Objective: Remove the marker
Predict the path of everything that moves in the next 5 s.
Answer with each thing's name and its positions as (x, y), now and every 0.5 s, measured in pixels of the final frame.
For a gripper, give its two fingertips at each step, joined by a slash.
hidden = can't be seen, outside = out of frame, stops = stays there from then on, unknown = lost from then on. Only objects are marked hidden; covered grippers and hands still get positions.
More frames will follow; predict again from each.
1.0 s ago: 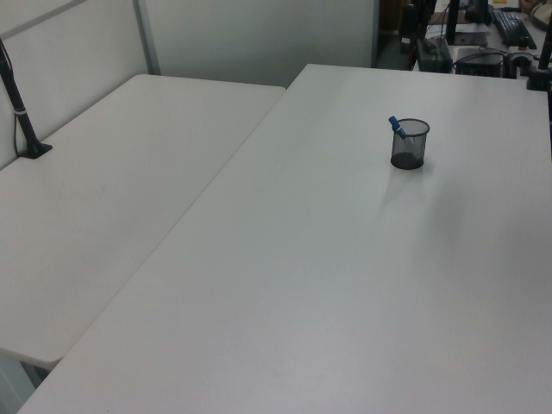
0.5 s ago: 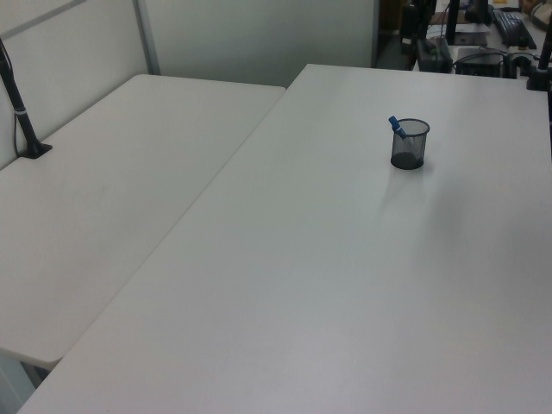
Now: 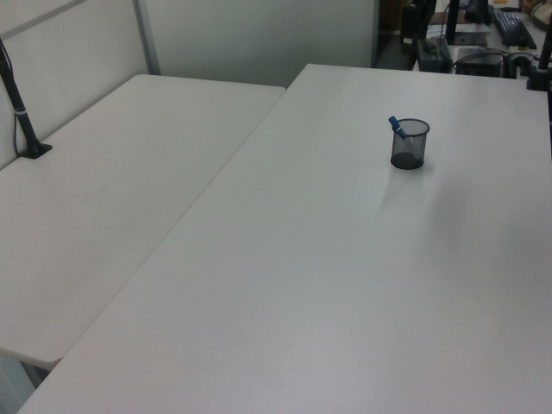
blue and white marker: (405, 140) (405, 140) (405, 140) (405, 140) (406, 137) (408, 117) (409, 111) (385, 186) (374, 207) stops
gripper: (420, 39)/(408, 54) (432, 51)/(427, 67) (415, 98)/(409, 114) (398, 119)/(394, 128) (394, 123)/(393, 126) (395, 80)/(393, 83) (394, 88)/(392, 89) (365, 172)/(363, 175) (350, 197)/(348, 201) (353, 191)/(343, 205) (360, 122)/(343, 139)

